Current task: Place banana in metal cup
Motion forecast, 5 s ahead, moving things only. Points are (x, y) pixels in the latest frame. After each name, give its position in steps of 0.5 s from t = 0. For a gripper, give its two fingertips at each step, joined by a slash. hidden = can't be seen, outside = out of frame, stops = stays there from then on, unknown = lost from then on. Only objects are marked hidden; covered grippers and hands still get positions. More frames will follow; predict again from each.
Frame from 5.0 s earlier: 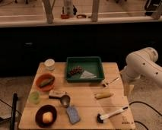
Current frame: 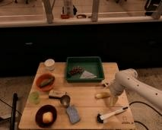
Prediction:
yellow banana: (104, 95) (100, 96) (97, 97) (94, 97) (90, 98) (87, 99) (84, 99) (80, 100) (77, 101) (74, 101) (70, 102)
robot's right gripper: (111, 106)/(107, 90) (111, 106)/(107, 92) (110, 103)/(108, 95) (109, 99)/(109, 98) (107, 98)/(107, 97) (104, 98)/(103, 96) (98, 97)/(97, 96) (93, 98)/(93, 97) (87, 99)/(87, 98) (83, 99)/(82, 98) (79, 97)/(79, 96)

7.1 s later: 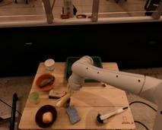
robot's right gripper: (71, 95)/(70, 94) (69, 96)/(68, 95) (69, 96)/(68, 95) (72, 98)/(64, 93) (76, 100)/(61, 90) stops

